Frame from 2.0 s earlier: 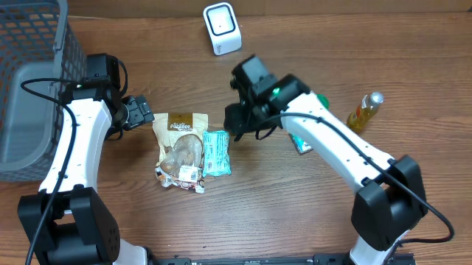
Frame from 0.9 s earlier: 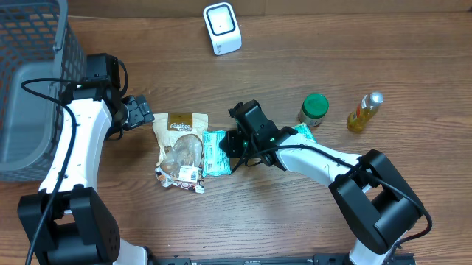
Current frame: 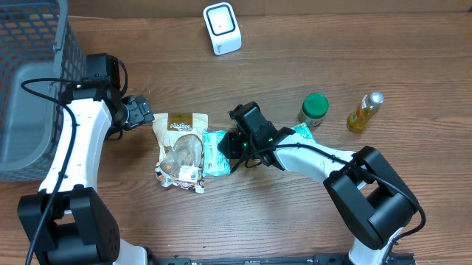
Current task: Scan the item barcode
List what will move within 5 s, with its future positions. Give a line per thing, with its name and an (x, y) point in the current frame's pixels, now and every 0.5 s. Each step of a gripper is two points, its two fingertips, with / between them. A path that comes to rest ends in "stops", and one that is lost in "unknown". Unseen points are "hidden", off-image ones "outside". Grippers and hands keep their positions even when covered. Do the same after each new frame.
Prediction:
teal wipes packet: (216, 153) (222, 150) (232, 145) (243, 139) (243, 140) (243, 140) (243, 140) (233, 138) stops
robot's right gripper: (226, 146)/(234, 145) (229, 145)/(229, 145) (249, 138)/(249, 138) (257, 134)/(258, 135) (255, 129)/(270, 133) (266, 145)/(267, 145) (264, 141)/(264, 141) (244, 149)/(247, 150) (254, 143)/(255, 143) (263, 141)/(263, 141) (234, 152)/(236, 152)

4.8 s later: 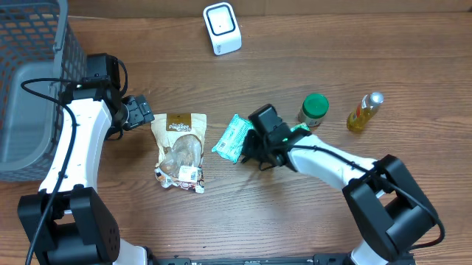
robot's right gripper: (251, 148)/(251, 148) (225, 152)/(226, 152) (215, 129)/(215, 129) (227, 130)/(227, 130) (224, 130)/(224, 130) (222, 129)/(223, 129) (222, 131)/(223, 131) (217, 132)/(217, 132) (228, 139)/(228, 139) (216, 120)/(239, 116) (252, 113)/(282, 114)

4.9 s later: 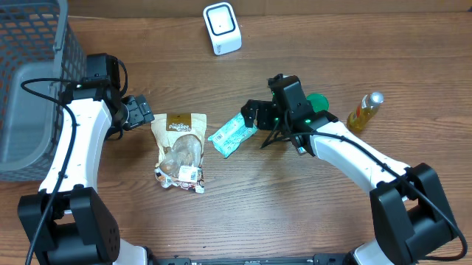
teal wipes packet: (232, 135) (232, 135) (232, 135) (232, 135) (232, 135) (231, 135) (231, 135) (238, 133) (247, 132) (260, 135) (263, 141)
robot's right gripper: (249, 112)/(279, 113) (253, 116)/(283, 117) (253, 115)/(282, 117) (250, 117)/(279, 120) (250, 121)/(268, 123) (248, 127)/(261, 128) (249, 127)/(257, 129) (253, 127)/(254, 127) (263, 126)/(264, 126) (277, 124)/(277, 124) (279, 130)/(280, 130)

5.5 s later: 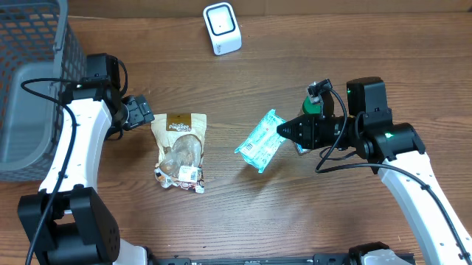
teal wipes packet: (263, 141) (263, 141) (263, 141) (263, 141) (262, 140) (262, 140) (262, 140) (262, 138) (262, 138) (264, 146) (268, 153)
robot's right gripper: (279, 130)/(280, 130) (280, 130)/(280, 130) (280, 130)/(280, 130) (280, 130)/(280, 130) (280, 130)/(280, 130) (279, 130)/(280, 130) (279, 129)/(279, 129) (279, 127)/(279, 127) (279, 128)/(279, 128) (280, 134)/(280, 134) (285, 143)/(285, 143)

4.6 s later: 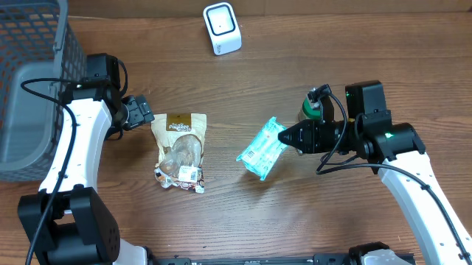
teal wipes packet: (264, 149) (269, 155) (260, 121) (238, 52) hidden hidden (217, 10) (219, 11) (221, 13) hidden (239, 14)
robot's right gripper: (281, 137)/(281, 137) (285, 143)/(285, 143) (277, 111)/(277, 111) (251, 39)/(251, 39) (229, 6)/(229, 6) outside (224, 9)/(224, 9) (226, 19)/(226, 19) (223, 18)/(223, 18) (232, 9)/(233, 9) (256, 23)/(256, 23)

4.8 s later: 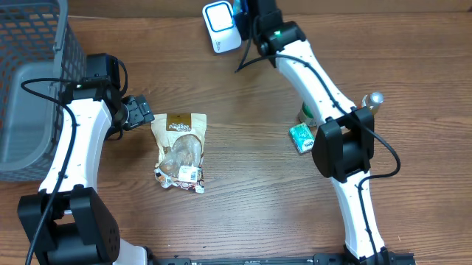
teal wipes packet: (241, 12) (236, 18) (230, 24) (241, 61) (267, 136) (280, 163) (280, 163) (288, 164) (302, 157) (303, 153) (296, 153)
robot's right gripper: (255, 15)/(255, 15) (249, 18)/(249, 18) (246, 26)/(246, 26) (255, 46)/(256, 46) (276, 133)/(276, 133) (281, 143)/(304, 134) (262, 144)/(274, 143) (257, 174)/(267, 171) (286, 170)/(296, 168) (287, 170)/(301, 167) (216, 145)/(232, 141)

